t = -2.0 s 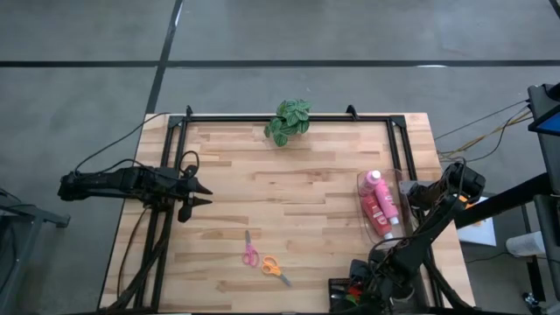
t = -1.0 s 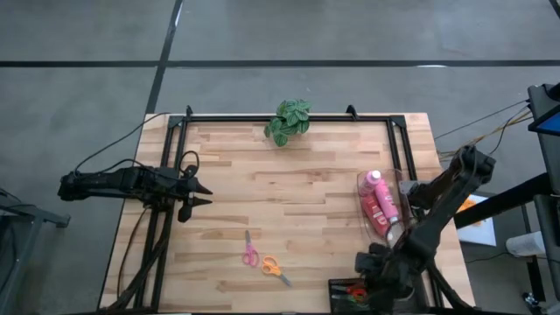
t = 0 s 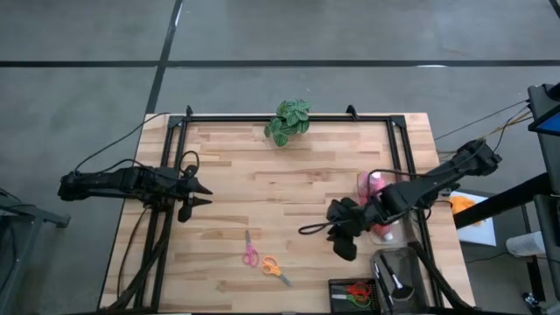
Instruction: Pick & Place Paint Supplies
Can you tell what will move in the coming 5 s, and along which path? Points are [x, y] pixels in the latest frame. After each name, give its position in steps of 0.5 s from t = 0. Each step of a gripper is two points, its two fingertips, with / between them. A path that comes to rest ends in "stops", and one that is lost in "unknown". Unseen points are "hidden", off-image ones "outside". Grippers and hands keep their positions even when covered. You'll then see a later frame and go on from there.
orange-handled scissors: [274, 270] [274, 270] [274, 270] [274, 270] [274, 270] [274, 269] [275, 267] [277, 264] [275, 262] [283, 252] hidden
robot's right gripper: [328, 240]/[329, 235] [304, 235]/[306, 231] [280, 243]/[282, 239] [268, 256]/[269, 251] [269, 255]/[270, 250] [278, 251]/[279, 246] [278, 250]/[280, 246] [279, 249]/[279, 248] [277, 245]/[277, 244] [279, 237]/[279, 237] [298, 222]/[298, 221]

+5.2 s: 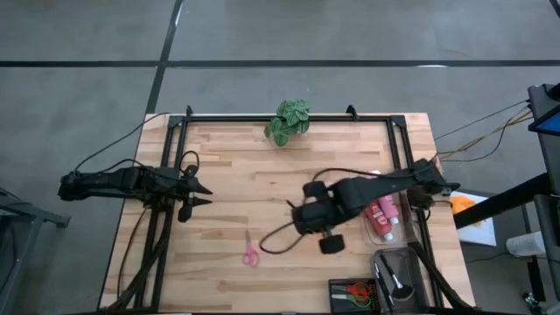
robot's right gripper: [313, 223]/[313, 222] [339, 253]/[339, 252] [341, 280]/[341, 279] [339, 288]/[338, 287] [336, 289]/[336, 289] [338, 290]/[337, 290] [339, 292]/[337, 289] [340, 289]/[337, 286] [316, 248]/[315, 244] [289, 225]/[291, 222] [268, 234]/[271, 232]

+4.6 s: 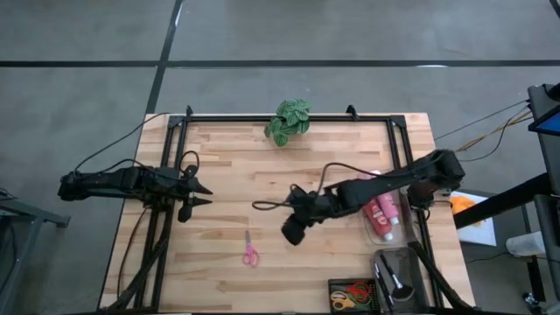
robot's right gripper: [286, 225]/[288, 222] [264, 239]/[267, 236] [256, 254]/[259, 251] [258, 254]/[261, 252] [260, 254]/[263, 252] [277, 253]/[280, 251] [293, 252]/[296, 249] [294, 249]/[297, 246] [294, 251]/[296, 248] [294, 250]/[294, 249] [293, 246]/[293, 246]

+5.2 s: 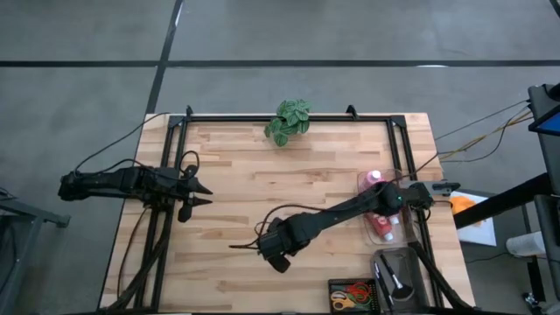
robot's right gripper: [292, 245]/[292, 245] [297, 236]/[297, 236] [328, 258]/[328, 258] [363, 285]/[363, 284] [368, 292]/[368, 292] [366, 290]/[366, 290] [366, 291]/[366, 291] [365, 292]/[365, 291] [363, 294]/[364, 285] [351, 288]/[351, 279] [334, 252]/[335, 249]

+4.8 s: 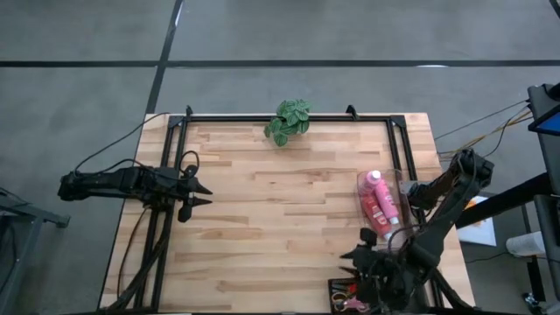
robot's right gripper: [340, 268]/[340, 260] [320, 242]/[320, 241] [332, 225]/[332, 225] [360, 217]/[360, 217] [372, 217]/[372, 217] [371, 222]/[371, 222] [371, 222]/[371, 222] [393, 247]/[393, 247] [441, 264]/[441, 264] stops

